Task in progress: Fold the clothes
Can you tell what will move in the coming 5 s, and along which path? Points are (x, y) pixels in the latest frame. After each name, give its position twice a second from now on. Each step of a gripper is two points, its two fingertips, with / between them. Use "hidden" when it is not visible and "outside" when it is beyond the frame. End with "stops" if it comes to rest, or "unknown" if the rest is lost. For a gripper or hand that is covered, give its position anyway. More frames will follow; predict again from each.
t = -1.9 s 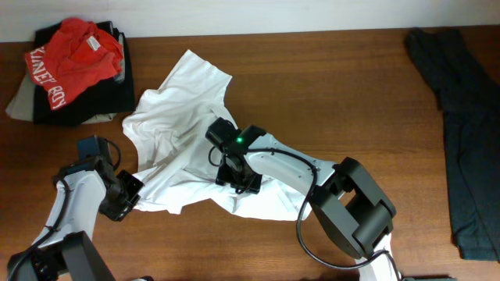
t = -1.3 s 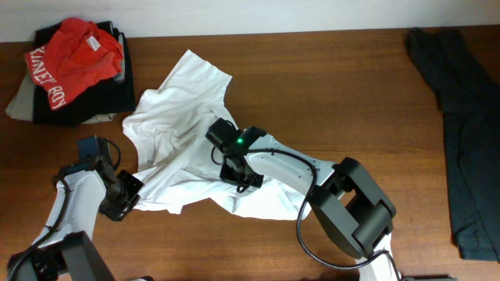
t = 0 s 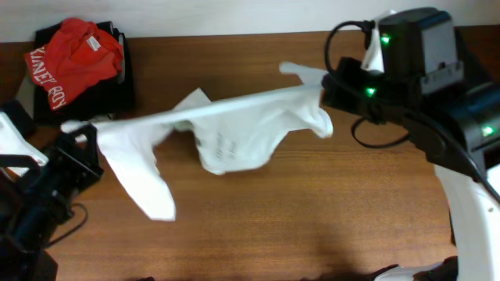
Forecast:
white T-shirt: (208, 134) (178, 183) (170, 185) (169, 186) (169, 186) (169, 186) (169, 186) (171, 184) (189, 177) (197, 176) (203, 177)
robot's left gripper: (90, 128)/(90, 128) (79, 142)/(79, 142) (89, 152)/(89, 152) (76, 154)/(76, 154) (75, 155)/(75, 155) (75, 155)/(75, 155) (75, 155)/(75, 155) (75, 155)/(75, 155) (76, 155)/(76, 155) (94, 169)/(94, 169) (128, 194)/(128, 194)
robot's right gripper: (327, 81)/(327, 81) (363, 83)/(367, 84) (262, 125)/(281, 123) (202, 169)/(232, 147) (172, 213)/(188, 186) (178, 214)/(189, 195) (191, 203)/(191, 202) (215, 153)/(215, 153) (287, 131)/(287, 131) (302, 161)/(302, 161) (285, 177)/(296, 176)

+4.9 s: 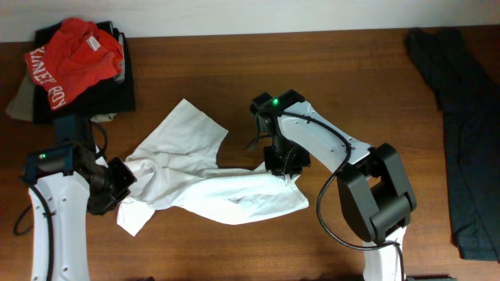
white T-shirt: (203, 177) (203, 177) (203, 177) (203, 177) (203, 177) (210, 169) (217, 162) (237, 147) (241, 143) (254, 134) (269, 124)
robot's left gripper: (128, 194)/(128, 194) (126, 189)/(126, 189) (126, 189)/(126, 189) (126, 190)/(126, 190) (126, 190)/(126, 190) (126, 189)/(126, 189) (98, 147)/(98, 147) (69, 135)/(69, 135) (67, 107)/(67, 107) outside (135, 51)/(135, 51)
robot's right gripper: (285, 178)/(291, 178) (289, 155)/(314, 154) (257, 157)/(282, 152) (262, 154)/(287, 149) (268, 157)/(276, 156) (280, 153)/(280, 153) (317, 102)/(317, 102) (415, 86)/(415, 86) (427, 57)/(427, 58) outside (435, 60)/(436, 60)

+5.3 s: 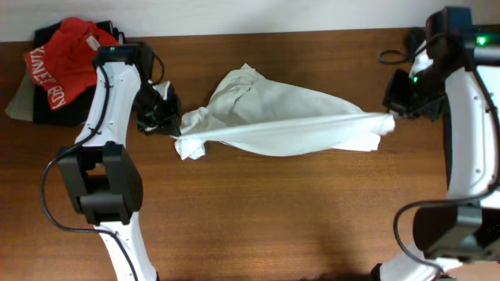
white T-shirt: (277, 119) (289, 137) (301, 155) (309, 165) (309, 165) (309, 165) (305, 167) (286, 172) (264, 176) stops
robot's left gripper: (180, 134)/(180, 134) (166, 139)/(166, 139) (198, 214)/(204, 213) (191, 198)/(205, 196) (211, 183)/(211, 183) (217, 179)/(217, 179) (206, 188)/(206, 188) (164, 188)/(164, 188) (111, 174)/(111, 174) (164, 134)/(164, 134) (170, 143)/(170, 143)
robot's right gripper: (389, 112)/(389, 113) (415, 149)/(415, 149) (453, 182)/(454, 182) (449, 169)/(482, 205) (440, 165)/(474, 199) (403, 147)/(441, 173) (399, 147)/(437, 172) (399, 147)/(437, 172) (399, 147)/(437, 172) (399, 147)/(437, 172) (397, 123)/(431, 149)

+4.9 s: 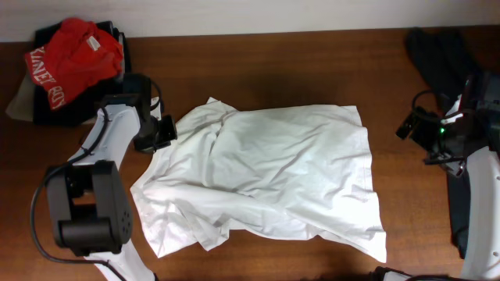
white T-shirt: (264, 176) (264, 176) (264, 176) (264, 176) (264, 176) (262, 175) (254, 169) (251, 165) (250, 163) (250, 163) (250, 159)
robot's left gripper: (169, 143)/(169, 143) (170, 142)/(170, 142) (168, 144)/(168, 144) (163, 143)/(163, 143) (165, 144)/(165, 144) (157, 140)/(157, 140) (136, 133)/(136, 133) (127, 116)/(127, 116) (183, 84)/(183, 84) (187, 104)/(187, 104) (189, 89)/(189, 89)
robot's right gripper: (399, 129)/(434, 155) (353, 112)/(386, 133) (334, 118)/(338, 119) (330, 116)/(330, 116) (330, 120)/(330, 120) (333, 124)/(333, 124) (346, 115)/(346, 115) (357, 93)/(358, 94) (318, 75)/(349, 86) (309, 94)/(340, 104) (309, 94)/(340, 104)

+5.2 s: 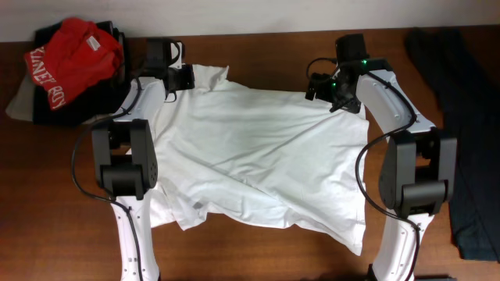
white T-shirt: (250, 156) (237, 138) (240, 139) (243, 140) (246, 140) (263, 139) (267, 139) stops
robot's left gripper: (188, 79)/(188, 79) (160, 68)/(162, 68) (137, 44)/(161, 37) (146, 72)/(178, 63) (146, 79)/(179, 70) (150, 83)/(183, 75) (162, 83)/(197, 80) (153, 57)/(196, 56) (146, 108)/(191, 105) (162, 157)/(202, 152) (170, 195)/(208, 187)
robot's right gripper: (309, 94)/(340, 104) (309, 94)/(340, 104) (311, 97)/(339, 105) (328, 133)/(329, 133) (350, 130)/(350, 130) (384, 119)/(397, 124) (375, 67)/(407, 86) (327, 89)/(364, 105) (326, 90)/(368, 104) (367, 83)/(408, 101) (407, 84)/(447, 108)

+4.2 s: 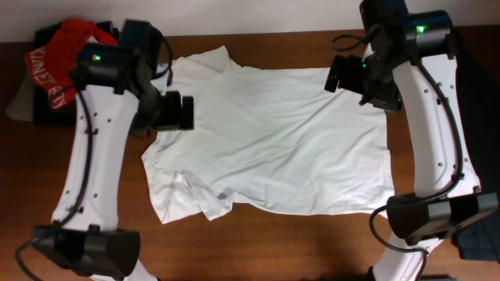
robot's left gripper: (146, 129)/(190, 125) (169, 176)/(208, 170) (174, 190)/(210, 181) (179, 189)/(204, 182) (184, 187)/(201, 181) (185, 191)/(200, 187) (192, 190)/(192, 190) (188, 199)/(188, 199) (189, 203)/(189, 203) (190, 217)/(190, 217) (192, 227)/(192, 227)
robot's right gripper: (331, 89)/(373, 103) (398, 84)/(438, 106) (407, 84)/(447, 108) stops

